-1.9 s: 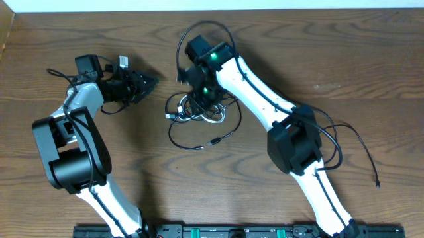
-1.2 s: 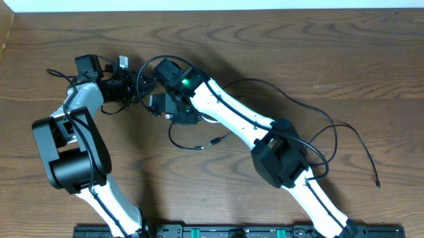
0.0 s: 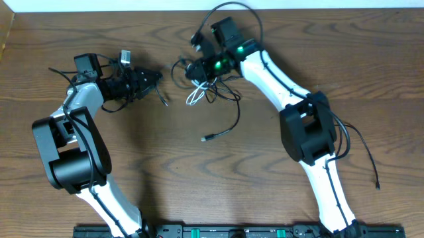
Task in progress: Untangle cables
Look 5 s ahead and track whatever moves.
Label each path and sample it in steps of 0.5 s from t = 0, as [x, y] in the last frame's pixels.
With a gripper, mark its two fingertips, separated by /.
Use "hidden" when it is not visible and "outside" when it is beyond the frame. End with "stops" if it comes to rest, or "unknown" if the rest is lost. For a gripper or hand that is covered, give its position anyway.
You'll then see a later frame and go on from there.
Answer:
white cable: [199, 88] [191, 87] [183, 87] [180, 87] [181, 87] [183, 87] [188, 90] [197, 93] [187, 91] [186, 92] [188, 95]
black USB cable: [209, 96] [202, 96] [195, 96] [193, 97] [193, 98] [195, 99] [197, 103] [193, 108] [185, 104] [182, 105] [182, 105]
robot's left gripper: [157, 81]/[161, 75] [175, 77]/[177, 74] [179, 76]/[180, 76] [178, 77]/[178, 77] [180, 77]/[180, 76] [182, 77]/[183, 77] [184, 80]/[185, 79] [182, 79]/[183, 79] [172, 78]/[172, 78] [172, 79]/[172, 79] [185, 81]/[185, 81]
robot's right gripper: [187, 78]/[187, 78] [177, 65]/[177, 65] [171, 67]/[171, 67] [175, 70]/[182, 72] [173, 69]/[181, 71] [175, 68]/[181, 69] [183, 71]/[183, 71] [209, 74]/[209, 74] [199, 70]/[207, 68] [185, 65]/[194, 68] [173, 70]/[181, 75]

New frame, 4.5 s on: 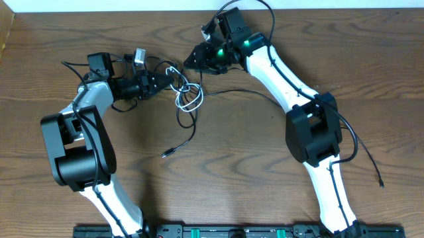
white cable: [186, 92] [188, 95] [190, 96] [196, 93] stops
black USB cable: [182, 105] [182, 105] [183, 105] [187, 100] [186, 100] [187, 102] [187, 102] [187, 102] [187, 102] stops
robot's left gripper: [172, 79]/[172, 79] [185, 81]/[185, 81] [185, 82]/[186, 82] [173, 82]/[174, 81] [180, 84]/[183, 82] [189, 86]/[193, 85] [190, 86]/[195, 84] [190, 84]/[194, 81] [193, 87]/[197, 83] [193, 86]/[194, 85] [190, 88]/[190, 87]
robot's right gripper: [185, 65]/[194, 68] [173, 70]/[181, 75] [181, 76]/[181, 76] [196, 74]/[196, 74] [189, 71]/[189, 71] [188, 72]/[188, 72] [187, 72]/[187, 72] [187, 73]/[187, 73] [183, 72]/[186, 73] [191, 77]/[200, 78] [191, 80]/[195, 79]

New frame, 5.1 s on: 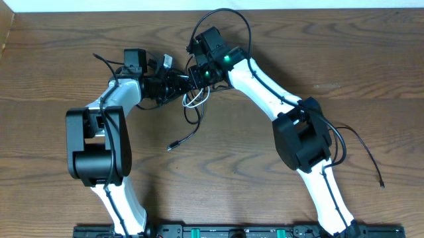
white cable: [194, 93] [195, 93] [194, 90] [194, 82] [174, 97] [172, 93] [195, 80] [209, 72] stops
long black cable: [284, 111] [284, 111] [284, 111] [284, 111] [282, 115] [280, 113] [289, 112] [294, 111] stops
black USB cable: [191, 101] [193, 102] [195, 99] [195, 87] [191, 59] [209, 58] [245, 65] [269, 69] [276, 67] stops
robot's left gripper: [190, 88]/[190, 87] [189, 88]/[190, 88] [189, 88]/[189, 88] [179, 86]/[179, 85] [160, 87]/[160, 87] [154, 92]/[155, 91] [146, 97]/[147, 96] [144, 97]/[148, 91] [160, 82]/[165, 78] [163, 78]/[170, 73] [164, 76]/[171, 70]
robot's right gripper: [191, 81]/[196, 79] [193, 84]/[199, 81] [193, 79]/[193, 79] [193, 67]/[193, 67] [207, 49]/[207, 49] [259, 27]/[259, 27] [328, 50]/[328, 50] [298, 43]/[316, 43] [219, 59]/[228, 57] [187, 70]/[193, 68] [184, 70]/[190, 68]

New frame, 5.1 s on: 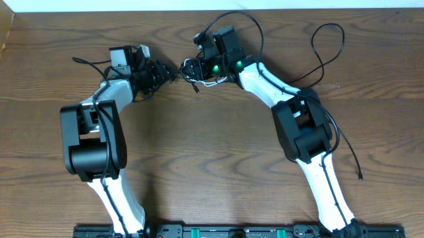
white cable: [205, 73] [201, 72] [198, 71] [194, 71] [193, 60] [205, 42] [204, 79] stops
black USB cable: [276, 67] [274, 68] [270, 70] [265, 73] stops
robot's left gripper: [166, 76]/[174, 69] [171, 74]/[176, 70] [174, 81]/[175, 81] [162, 95]/[163, 94] stops
robot's right gripper: [183, 71]/[190, 69] [181, 73]/[186, 71] [183, 76]/[183, 76] [189, 54]/[189, 54] [196, 30]/[196, 30] outside outside [216, 46]/[225, 43] [204, 82]/[215, 83] stops

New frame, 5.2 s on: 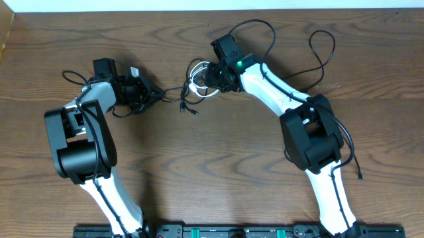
white cable: [203, 79] [199, 77] [194, 73] [194, 67] [191, 79] [193, 87] [193, 88] [193, 91] [194, 91] [194, 88] [192, 87]
black USB cable: [262, 75] [260, 74] [257, 73] [250, 70] [246, 70] stops
robot's right gripper: [207, 80]/[214, 83] [207, 77]/[210, 78] [200, 73]/[200, 73] [197, 61]/[197, 61] [201, 33]/[201, 33] [219, 21]/[223, 19] [186, 73]/[195, 67] [182, 84]/[193, 76] [206, 111]/[213, 108] [188, 85]/[201, 83] [178, 84]/[192, 85]

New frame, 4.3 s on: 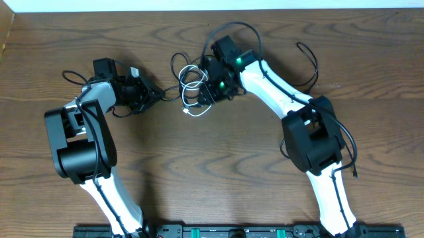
white cable: [195, 89] [193, 87] [190, 85] [189, 85] [189, 75] [195, 59] [220, 45] [252, 30] [272, 38] [290, 56] [308, 73]
robot's right gripper: [198, 99]/[209, 95] [178, 82]/[192, 83] [172, 75]/[181, 75] [163, 86]/[178, 82] [182, 58]/[182, 58] [206, 3]/[206, 3] outside outside outside outside outside

